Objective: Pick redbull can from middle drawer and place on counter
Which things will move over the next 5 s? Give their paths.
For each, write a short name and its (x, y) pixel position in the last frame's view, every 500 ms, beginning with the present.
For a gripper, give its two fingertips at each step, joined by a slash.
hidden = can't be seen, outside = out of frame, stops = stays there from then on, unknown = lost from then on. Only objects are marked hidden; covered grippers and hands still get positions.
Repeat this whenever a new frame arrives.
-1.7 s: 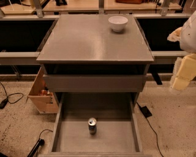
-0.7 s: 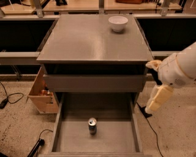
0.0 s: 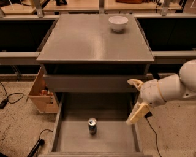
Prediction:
Red Bull can: (92, 126) (92, 126) (92, 126) (92, 126) (92, 126) (92, 126) (92, 126) (92, 126) (91, 124) (90, 122) (90, 102)
robot gripper with yellow fingers: (128, 81)/(128, 123) (127, 86)/(127, 128) (119, 89)/(117, 128) (107, 91)/(103, 125) (101, 98)/(95, 129) (97, 106)/(91, 135) (92, 113)/(88, 132) (88, 116)/(86, 127) (86, 114)/(84, 124) (85, 112)/(82, 121) (84, 89)/(81, 97)

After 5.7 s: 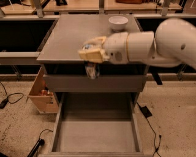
Red Bull can: (91, 61) (90, 36) (93, 29) (91, 25) (85, 27) (79, 34) (77, 36) (77, 37) stops
robot gripper with yellow fingers: (83, 45)/(78, 53) (84, 18)/(77, 25) (88, 13)/(82, 18) (86, 10)/(80, 14) (81, 13)/(75, 16) (76, 20)/(69, 23) (74, 23)/(67, 26) (75, 22)/(66, 26) (80, 21)/(63, 28) (85, 17)/(59, 27) (86, 10)/(59, 20)

